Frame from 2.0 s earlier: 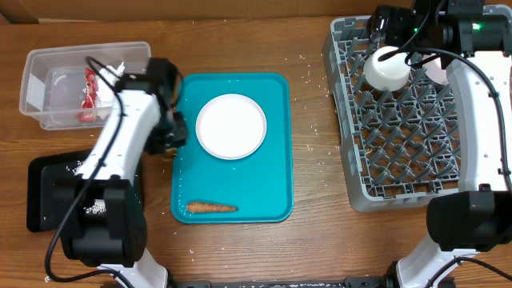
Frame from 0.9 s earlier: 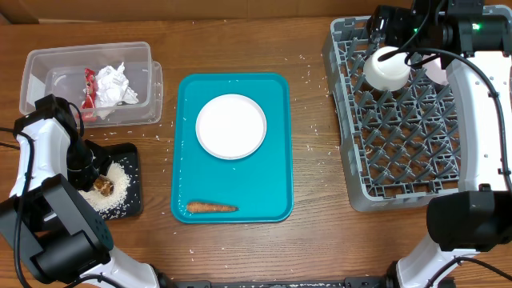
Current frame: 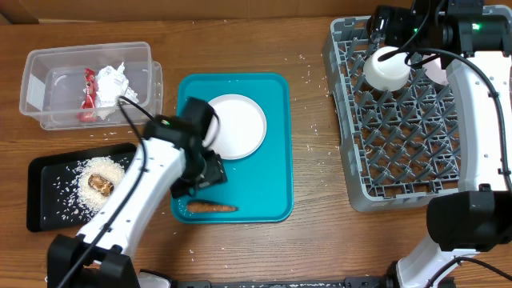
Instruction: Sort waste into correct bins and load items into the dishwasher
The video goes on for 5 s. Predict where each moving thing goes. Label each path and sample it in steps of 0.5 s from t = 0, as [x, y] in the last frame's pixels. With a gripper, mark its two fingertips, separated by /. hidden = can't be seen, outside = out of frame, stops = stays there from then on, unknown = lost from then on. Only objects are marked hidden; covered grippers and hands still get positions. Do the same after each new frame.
orange carrot: [211, 207] [211, 207] [211, 207] [211, 207] [212, 207] [211, 205] [195, 195] [128, 185] [98, 187] [102, 205] [104, 210]
robot's left gripper: [189, 192]/[218, 181] [207, 203]/[225, 182] [207, 221]/[219, 200] [208, 214]/[218, 193] [205, 216]/[213, 196] [204, 209]/[208, 199] [193, 201]/[196, 194] [119, 186]/[120, 176] [90, 191]/[90, 181] [96, 202]/[99, 183] [143, 140]/[156, 120]

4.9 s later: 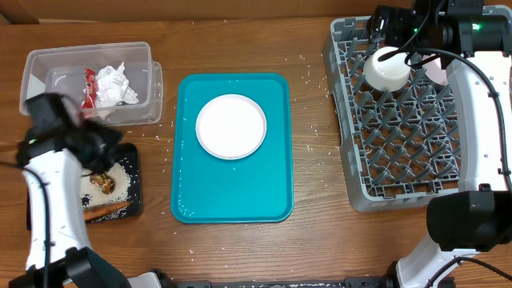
pale pink plate: [231, 126] [231, 126] [231, 126] [231, 126] [231, 126] [231, 126] [234, 123] [237, 120] [312, 77] [368, 50] [364, 56]
robot's left gripper: [120, 150]/[128, 131] [160, 135]/[195, 117] [91, 129]/[122, 100] stops
robot's right gripper: [369, 29]/[410, 33] [369, 29]/[410, 33] [360, 31]/[399, 38] [275, 83]/[313, 82] [252, 98]/[290, 96] [255, 114]/[291, 116] [259, 123]/[283, 126] [273, 126]/[273, 126] [360, 63]/[360, 63] [419, 55]/[420, 55] [407, 62]/[407, 62]

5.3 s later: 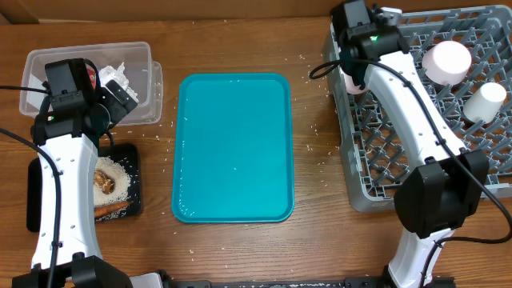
robot's right gripper: [372, 61]/[395, 64] [345, 58]/[391, 67] [352, 111]/[402, 119] [366, 143]/[418, 149] [380, 176]/[430, 188] [373, 181]/[422, 194] [363, 157]/[410, 167] [357, 158]/[400, 158] [361, 159]/[403, 154] [370, 158]/[413, 155] [371, 161]/[413, 160]

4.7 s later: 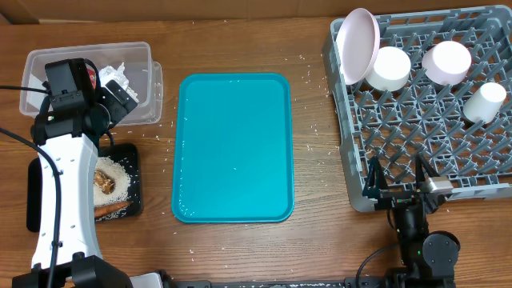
robot's left gripper: [91, 129]/[122, 100] [91, 129]/[122, 100] [91, 129]/[122, 100] [91, 129]/[122, 100] [93, 136]/[125, 107] [110, 164]/[140, 136] [134, 172]/[166, 157] [137, 178]/[171, 168] [145, 168]/[187, 170] [137, 170]/[180, 168] [137, 170]/[180, 168]

